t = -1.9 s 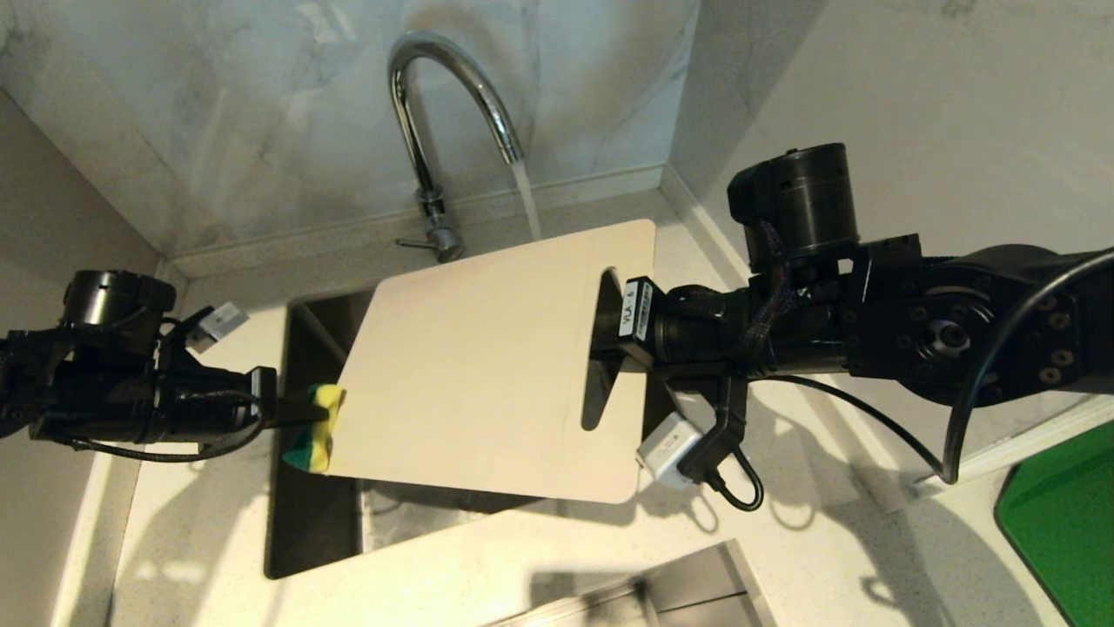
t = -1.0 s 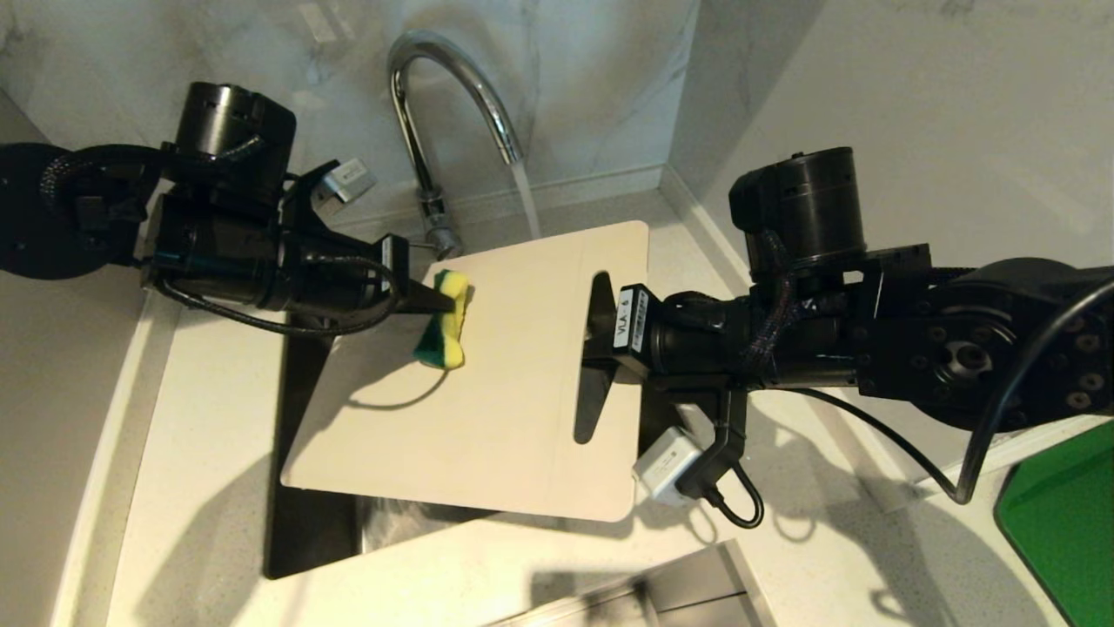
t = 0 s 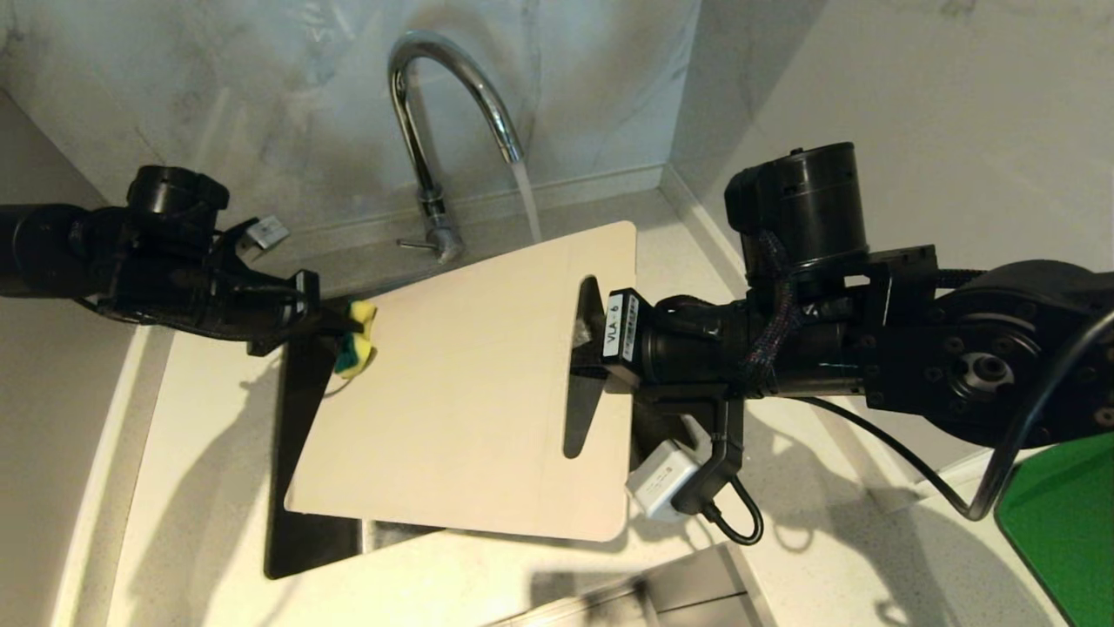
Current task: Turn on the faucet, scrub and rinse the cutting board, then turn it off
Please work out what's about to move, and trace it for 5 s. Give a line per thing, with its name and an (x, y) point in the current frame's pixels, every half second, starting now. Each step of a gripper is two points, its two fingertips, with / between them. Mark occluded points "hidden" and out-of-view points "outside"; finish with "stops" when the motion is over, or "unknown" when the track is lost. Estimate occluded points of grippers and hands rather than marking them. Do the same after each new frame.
beige cutting board: (482, 392) (479, 393) (484, 406) (517, 436) (600, 456) (721, 453) (778, 442) (803, 456) (824, 479) (845, 502) (872, 529)
yellow and green sponge: (353, 338) (315, 345) (260, 329) (205, 297) (196, 294) (205, 302) (207, 304) (209, 306) (212, 308) (215, 310) (222, 314)
robot's left gripper: (350, 334)/(351, 333) (314, 352)/(314, 351) (261, 325)/(261, 325) (194, 290)/(195, 289) (194, 289)/(194, 288) (204, 297)/(204, 296) (206, 299)/(207, 298) (207, 300)/(207, 299) (209, 301)/(210, 300) (213, 303)/(213, 302) (220, 307)/(221, 306)
robot's right gripper: (565, 364)/(559, 361) (566, 363)/(560, 359) (583, 382)/(577, 379) (619, 409)/(613, 406) (710, 436)/(704, 431) (846, 447)/(842, 441) (898, 452)/(897, 444) (906, 484)/(906, 475) (911, 523)/(911, 514) (928, 548)/(928, 539) (953, 587)/(952, 577)

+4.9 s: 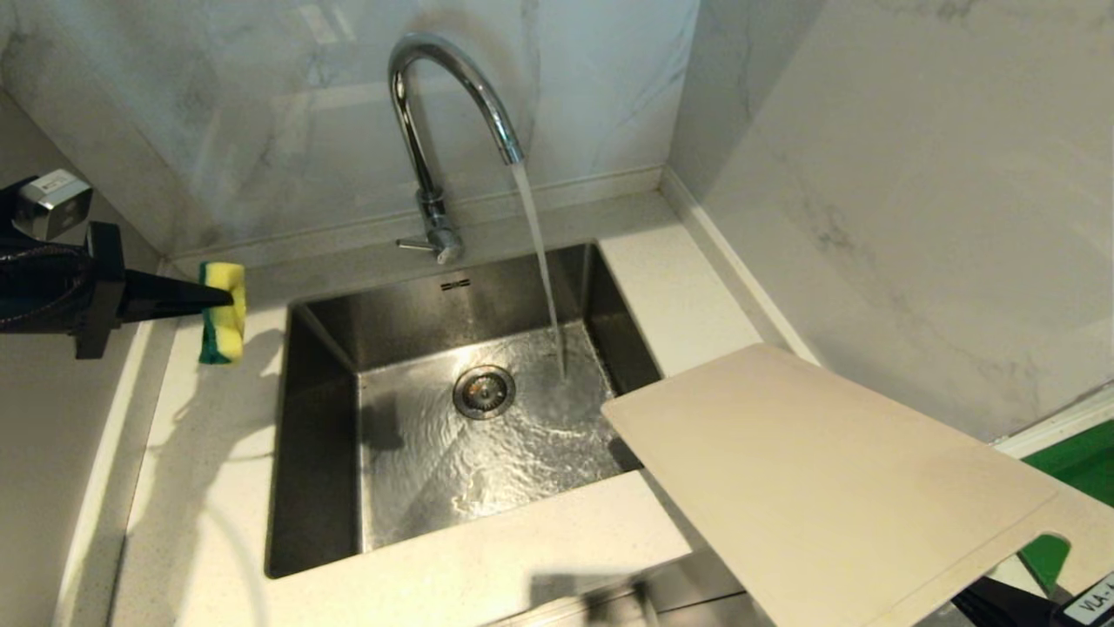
beige cutting board: (872, 528) (875, 538) (863, 533) (848, 524) (835, 512) (829, 502) (821, 498) (807, 498) (794, 508) (778, 512) (754, 509)
yellow and green sponge: (221, 313) (225, 316) (229, 319) (232, 321) (239, 327) (254, 339) (262, 344) (265, 347) (271, 356) (278, 363) (283, 366)
robot's left gripper: (220, 307)/(221, 306) (222, 309)/(223, 308) (227, 311)/(227, 310) (228, 312)/(228, 311) (239, 320)/(239, 320) (252, 333)/(252, 332) (259, 338)/(260, 337) (262, 341)/(262, 340) (269, 348)/(270, 347) (277, 356)/(278, 355) (280, 359)/(280, 358)
robot's right gripper: (951, 583)/(950, 573) (964, 603)/(963, 592) outside/(965, 622) outside outside/(910, 619) outside outside/(898, 610) outside outside outside outside

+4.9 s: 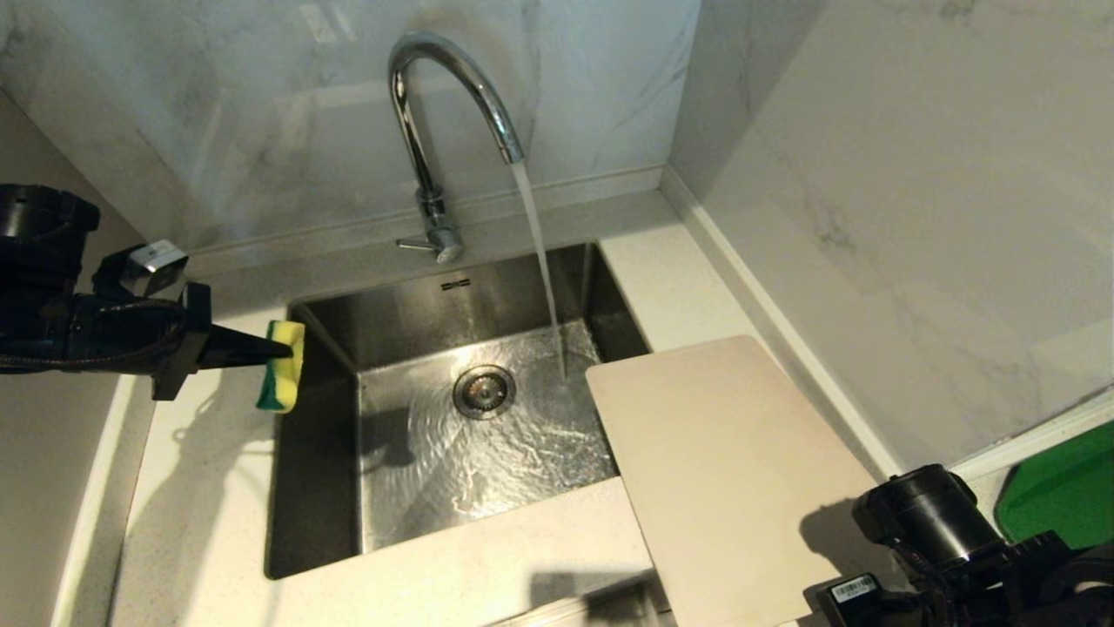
beige cutting board: (755, 509) (744, 508) (728, 493) (720, 491) (715, 492) (714, 496) (706, 492) (702, 489) (703, 489) (701, 485) (697, 478)
yellow and green sponge: (282, 366) (288, 371) (292, 376) (295, 377) stops
robot's left gripper: (279, 358)/(280, 358) (285, 363)/(286, 362) (290, 368)/(291, 367) (291, 369)/(292, 368) (294, 372)/(294, 371) stops

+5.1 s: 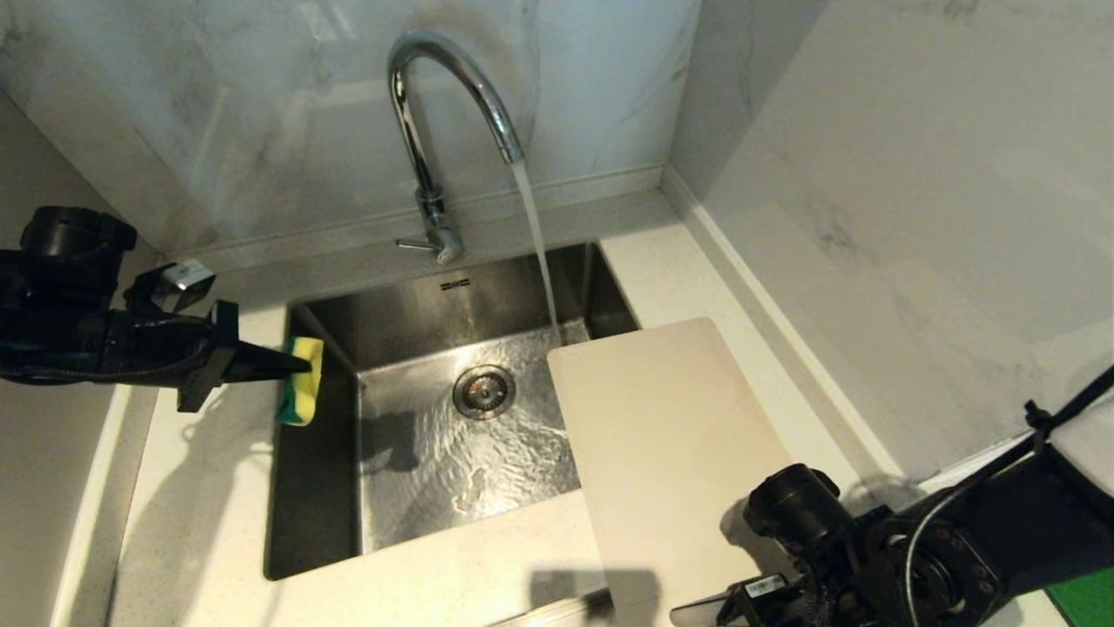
yellow and green sponge: (301, 381) (300, 378) (305, 380) (308, 384) (312, 389) (315, 394) (319, 399) (322, 404) stops
robot's left gripper: (299, 373)/(299, 372) (298, 370)/(299, 369) (302, 372)/(303, 371) (304, 373)/(304, 372) (312, 381)/(313, 380) (314, 384)/(315, 383) (319, 391)/(320, 390) (323, 394)/(323, 393) (324, 396)/(325, 395) stops
robot's right gripper: outside outside/(737, 597) (729, 604)/(713, 504) (685, 390)/(685, 388) (664, 204)/(665, 203) (730, 53)/(732, 52) (832, 22)/(834, 22) (1012, 125)/(1015, 125) (1100, 346)/(1103, 345) (1090, 533)/(1093, 533) outside

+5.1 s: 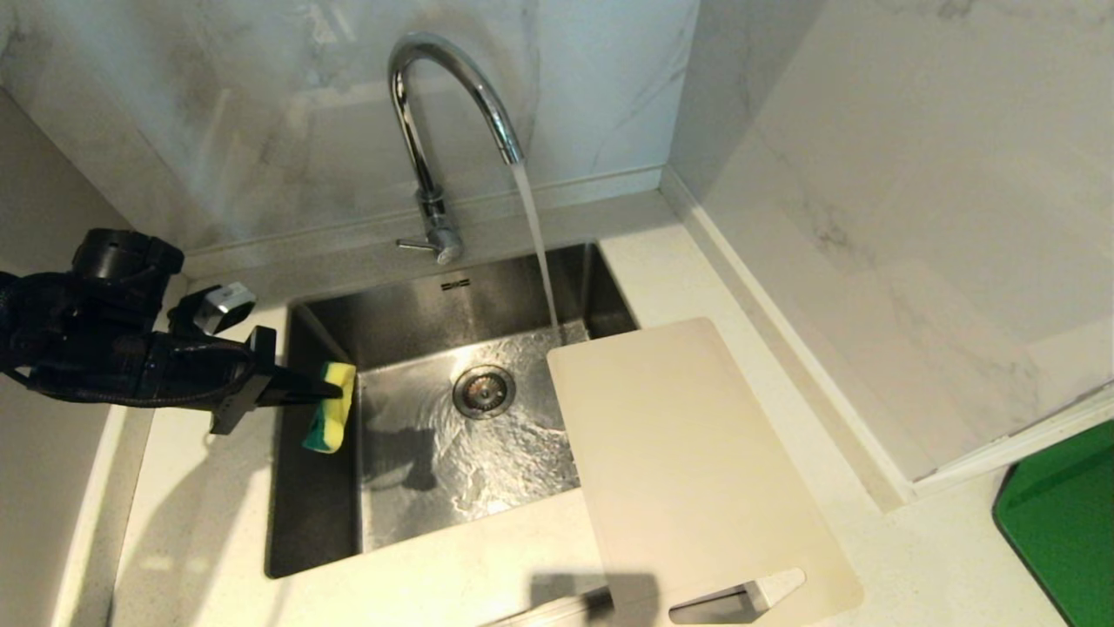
yellow and green sponge: (331, 408) (333, 408) (335, 408) (336, 410) (337, 412) (331, 402) (293, 392) (240, 402) (223, 417) (206, 432) (202, 438)
robot's left gripper: (330, 399)/(331, 398) (330, 397)/(331, 396) (334, 398)/(335, 398) (336, 402)/(336, 401) (336, 402)/(337, 402) (334, 400)/(335, 399) (302, 374)/(303, 374) (231, 391)/(233, 390) (201, 413)/(202, 413) (205, 425)/(206, 425) (180, 432)/(215, 424)

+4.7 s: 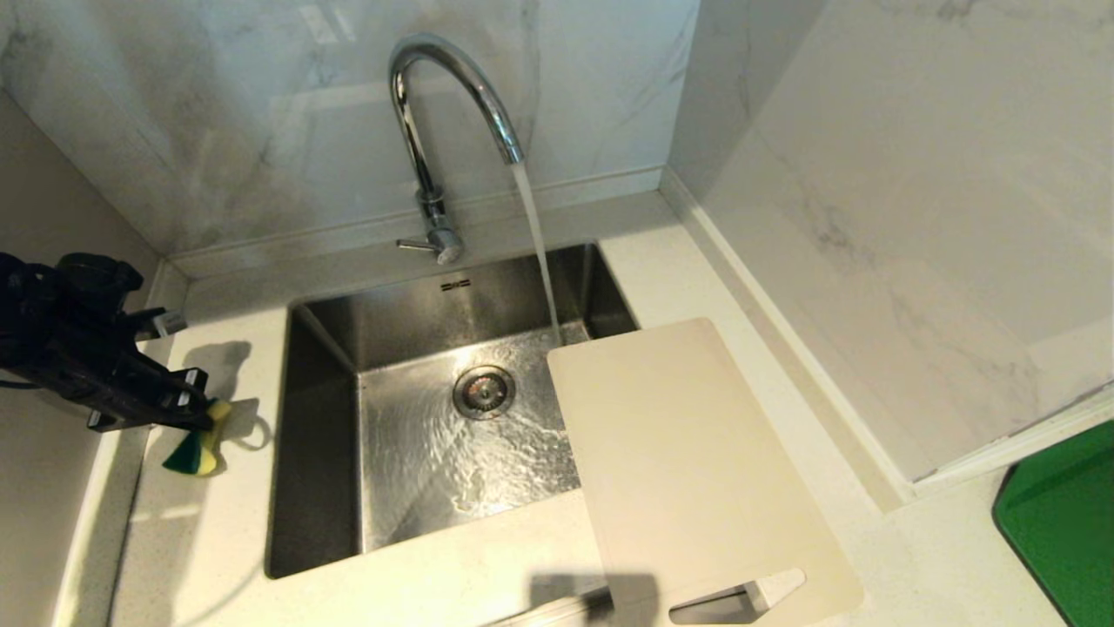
robot's left gripper: (202, 429)/(207, 428) (161, 428)/(213, 417) (211, 362)/(261, 342) (326, 291)/(327, 290) (390, 255)/(390, 254) (416, 246)/(417, 245) (426, 249)/(426, 248) (428, 251)/(429, 250) (430, 250)/(431, 250) (425, 245)/(425, 244) (410, 231)/(410, 230)

